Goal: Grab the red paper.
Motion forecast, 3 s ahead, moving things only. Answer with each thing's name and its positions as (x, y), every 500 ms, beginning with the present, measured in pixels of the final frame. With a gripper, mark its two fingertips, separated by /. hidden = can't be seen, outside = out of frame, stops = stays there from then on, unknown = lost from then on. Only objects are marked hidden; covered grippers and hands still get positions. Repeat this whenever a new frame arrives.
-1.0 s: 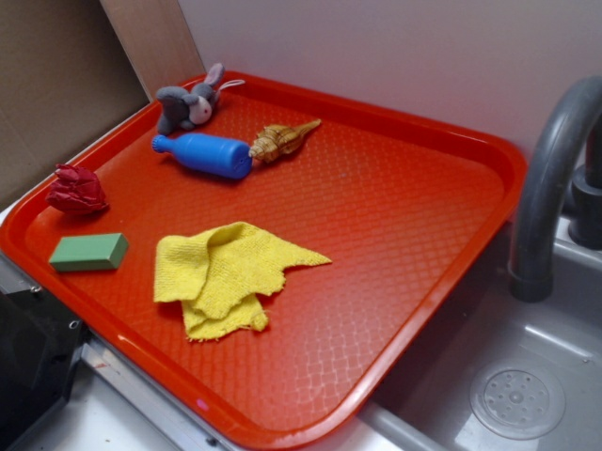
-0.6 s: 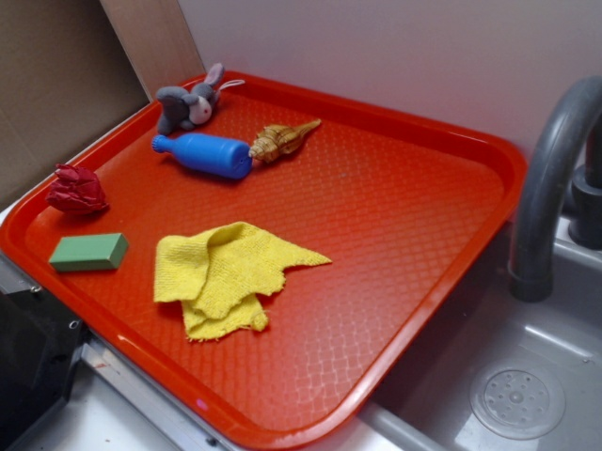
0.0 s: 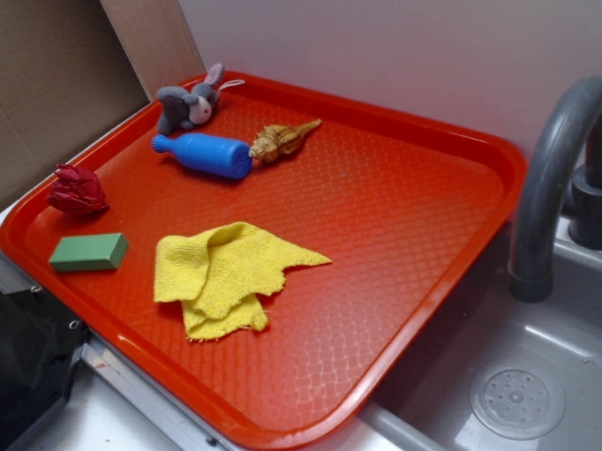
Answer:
crumpled red paper: (77, 190) (77, 190) (77, 190) (77, 190) (78, 168) (86, 113) (101, 72)
black robot gripper: outside outside (21, 169)/(38, 124) (53, 207)/(70, 165) (75, 198)/(82, 159) (97, 135)/(78, 104) (122, 89)/(86, 62)

